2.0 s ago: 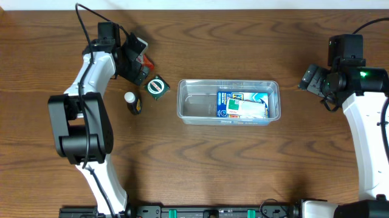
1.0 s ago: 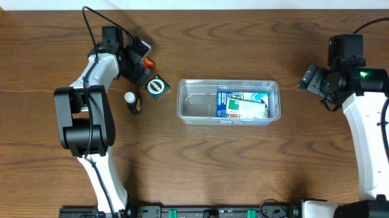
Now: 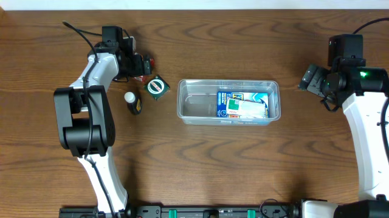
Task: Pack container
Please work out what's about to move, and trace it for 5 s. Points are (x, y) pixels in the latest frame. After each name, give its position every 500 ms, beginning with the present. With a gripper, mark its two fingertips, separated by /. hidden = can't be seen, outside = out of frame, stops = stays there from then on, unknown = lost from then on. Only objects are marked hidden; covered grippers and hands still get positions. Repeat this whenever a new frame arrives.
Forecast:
red Panadol box: (141, 67) (140, 67) (139, 67) (139, 67) (138, 59) (152, 54) (193, 75) (206, 97) (206, 105) (205, 106) (202, 105)
robot's left gripper: (127, 72)/(150, 68) (127, 64)/(150, 65) (128, 61)/(149, 69) (131, 64)/(146, 70) (128, 59)/(144, 61) (140, 49)/(156, 48) (188, 74)/(205, 77) (199, 90)/(218, 94) (198, 100)/(216, 102) (198, 101)/(215, 101) (194, 101)/(211, 102)

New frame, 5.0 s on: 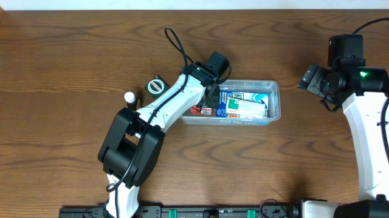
red Panadol box: (202, 105) (203, 103) (202, 104) (206, 104) (210, 103) stops
robot's left gripper: (194, 101)/(211, 102) (195, 99)/(213, 99) (195, 101)/(216, 103) (199, 104)/(221, 105) (202, 102)/(224, 102) (202, 96)/(225, 96) (184, 78)/(213, 86) (141, 61)/(166, 74) (145, 75)/(167, 88) (145, 74)/(168, 88) (149, 82)/(169, 94)

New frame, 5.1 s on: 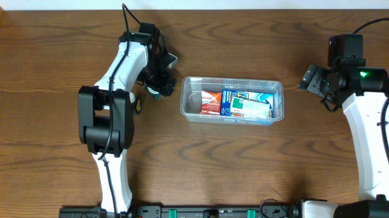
robot's left gripper: (149, 81)/(169, 93) (148, 81)/(168, 94) (148, 83)/(168, 96) (150, 88)/(166, 96) (150, 90)/(166, 93) (148, 90)/(166, 90) (172, 72)/(190, 73) (215, 97)/(232, 104) (213, 97)/(232, 101) (205, 99)/(223, 101) (205, 97)/(223, 99)

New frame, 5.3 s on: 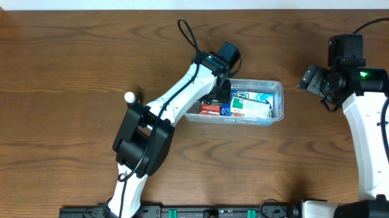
dark bottle with white cap: (132, 103) (132, 103) (132, 103) hidden (132, 103) (132, 103) (132, 103) (135, 103) (135, 98) (134, 86) hidden
robot's left gripper: (204, 99)/(223, 100) (202, 101)/(223, 102) (196, 96)/(225, 99) (142, 86)/(175, 88) (111, 95)/(142, 93) (119, 103)/(147, 102) (126, 104)/(145, 103) (131, 103)/(139, 102) (127, 99)/(134, 98) (145, 86)/(153, 86) (184, 87)/(192, 89)

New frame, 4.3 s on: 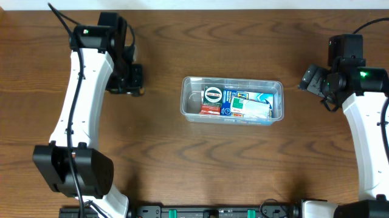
dark bottle with white cap: (134, 86) hidden hidden hidden hidden hidden hidden hidden hidden hidden (193, 96)
robot's left gripper: (131, 90)/(139, 90) (168, 88)/(176, 89) (187, 88)/(195, 89) (192, 95)/(199, 97) (190, 103)/(198, 105) (191, 107)/(198, 108) (192, 106)/(199, 107) (189, 104)/(203, 107) (188, 105)/(203, 108) (163, 92)/(198, 98) (135, 109)/(175, 115)

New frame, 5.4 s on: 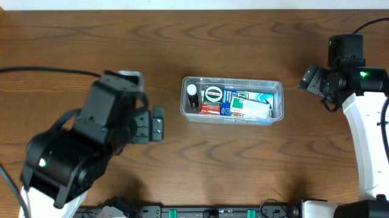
robot's left gripper: (119, 110)/(159, 113) (80, 131)/(115, 118) (79, 129)/(109, 117) (88, 125)/(116, 115) (92, 128)/(119, 118) (93, 128)/(122, 119) (93, 128)/(122, 119) (94, 128)/(123, 119) (105, 125)/(134, 120) stops
robot's right gripper: (308, 82)/(341, 97) (308, 82)/(341, 97) (308, 82)/(341, 97) (308, 82)/(341, 97) (308, 82)/(341, 97) (308, 82)/(341, 97) (308, 82)/(341, 97) (308, 82)/(341, 97) (308, 82)/(341, 97) (332, 79)/(368, 99) (331, 114)/(364, 135)

